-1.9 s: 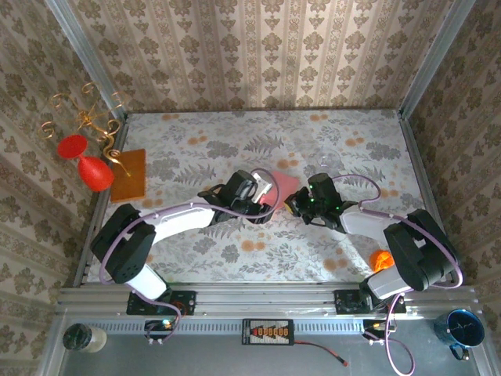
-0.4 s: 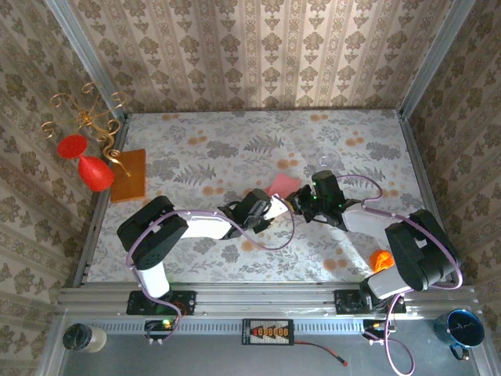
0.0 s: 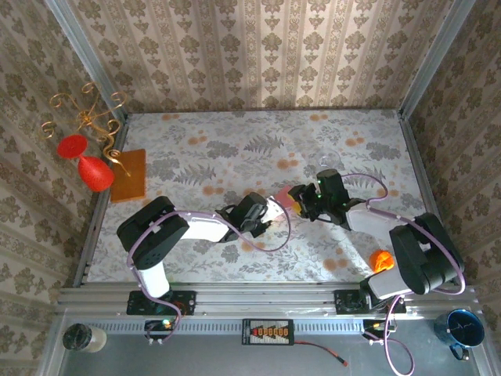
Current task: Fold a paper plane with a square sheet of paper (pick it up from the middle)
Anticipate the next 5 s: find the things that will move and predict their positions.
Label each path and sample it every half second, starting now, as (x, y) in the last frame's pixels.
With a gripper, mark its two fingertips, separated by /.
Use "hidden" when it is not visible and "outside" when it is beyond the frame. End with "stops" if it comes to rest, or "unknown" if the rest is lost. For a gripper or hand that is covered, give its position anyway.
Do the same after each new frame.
robot's right gripper: (290, 194)/(294, 203) (296, 193)/(303, 204) (297, 196)/(306, 206) (289, 200)/(302, 209) (281, 200)/(295, 207) (280, 200)/(297, 204) (276, 198)/(293, 201) stops

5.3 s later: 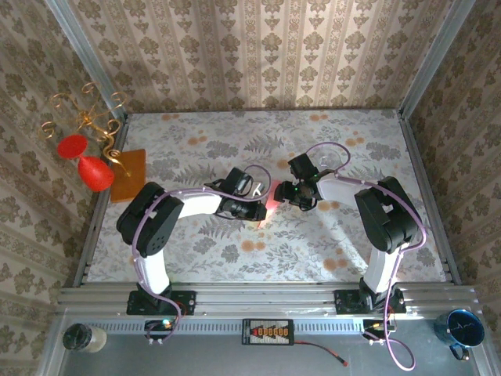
robot's left gripper: (262, 216)/(265, 217) (262, 217)/(265, 217) (262, 216)/(265, 217) (262, 216)/(265, 217) (262, 216)/(265, 217) (262, 216)/(265, 217) (262, 217)/(265, 217) (262, 216)/(265, 217) (256, 204)/(262, 205) (268, 213)/(270, 213) (269, 214)/(271, 214)
robot's right gripper: (279, 198)/(294, 202) (279, 198)/(295, 201) (278, 200)/(283, 202) (272, 201)/(273, 202) stops

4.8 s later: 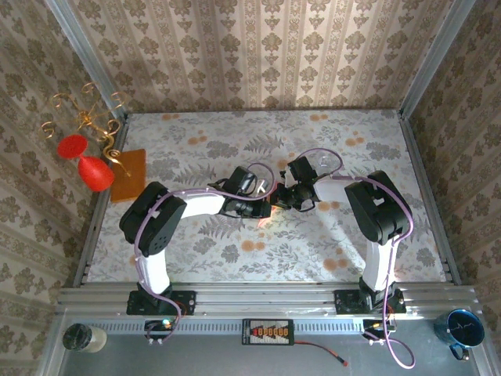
pink sheet of paper: (271, 203) (271, 203) (271, 204) (270, 205) (267, 210) (261, 217) (262, 217) (264, 212) stops
robot's left gripper: (269, 214)/(271, 214) (268, 215)/(270, 215) (268, 217)/(268, 217) (264, 223)/(265, 223) (254, 233)/(255, 234) (252, 222)/(255, 221) (256, 225)/(256, 225) (257, 224)/(257, 224) (255, 223)/(255, 223) (265, 209)/(266, 209) (263, 213)/(264, 213)
robot's right gripper: (272, 203)/(273, 203) (272, 203)/(273, 203) (272, 203)/(273, 203) (273, 203)/(273, 203) (271, 204)/(272, 204) (263, 213)/(264, 214) (263, 213)/(264, 213) (272, 202)/(273, 202) stops

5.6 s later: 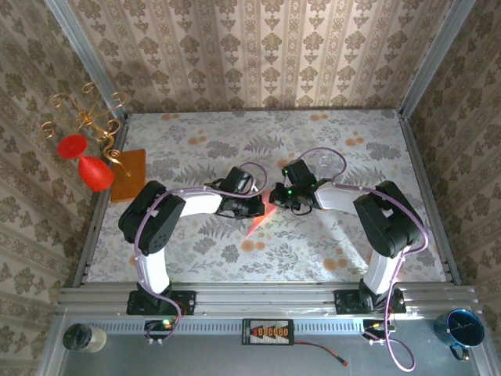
robot's left gripper: (264, 213)/(264, 213) (263, 213)/(263, 213) (263, 214)/(263, 214) (263, 214)/(263, 214) (263, 214)/(263, 214) (262, 213)/(263, 213) (230, 189)/(244, 186) (189, 198)/(211, 192) (190, 198)/(213, 194) stops
robot's right gripper: (272, 199)/(272, 199) (273, 204)/(273, 204) (279, 200)/(279, 200) (286, 194)/(286, 194) (290, 188)/(290, 188) (290, 182)/(291, 182) (287, 186)/(296, 190) (274, 205)/(290, 210) (264, 206)/(276, 211) (273, 211)/(282, 215) (274, 212)/(278, 214)

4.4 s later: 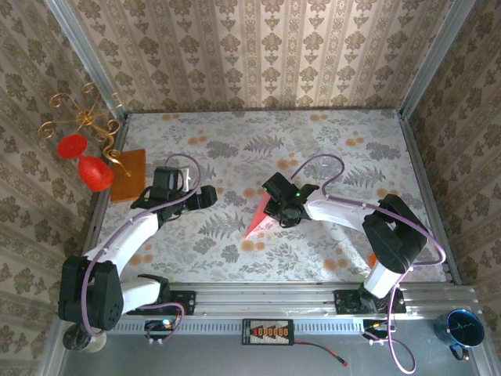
pink sheet of paper: (262, 213) (262, 214) (264, 208) (246, 188) (243, 202) (251, 201) stops
robot's left gripper: (190, 198)/(214, 194) (192, 199)/(215, 195) (193, 204)/(215, 198) (190, 197)/(210, 188) (198, 200)/(217, 190) (219, 208)/(236, 201) (235, 200)/(242, 197) (236, 200)/(237, 199) (232, 201)/(233, 200) (228, 203)/(233, 201) (238, 205)/(246, 204)
robot's right gripper: (272, 209)/(281, 214) (273, 210)/(279, 214) (275, 207)/(276, 207) (249, 183)/(249, 183) (256, 200)/(257, 201) (265, 202)/(265, 202) stops

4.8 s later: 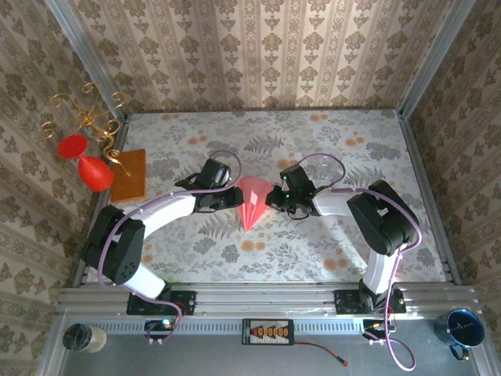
pink sheet of paper: (251, 200) (252, 200) (253, 201) (253, 201) (253, 198) (252, 195) (252, 183) (252, 166) (252, 163) stops
robot's left gripper: (233, 200)/(240, 199) (242, 206)/(251, 206) (247, 209)/(258, 211) (246, 212)/(255, 214) (248, 211)/(254, 213) (248, 208)/(251, 209) (247, 182)/(248, 182) (247, 169)/(248, 169) (246, 172)/(250, 172) (244, 169)/(251, 170) (242, 168)/(251, 167)
robot's right gripper: (268, 201)/(268, 201) (268, 201)/(268, 201) (268, 201)/(268, 201) (268, 201)/(268, 201) (267, 199)/(270, 200) (275, 198)/(284, 203) (290, 193)/(302, 200) (303, 192)/(315, 199) stops

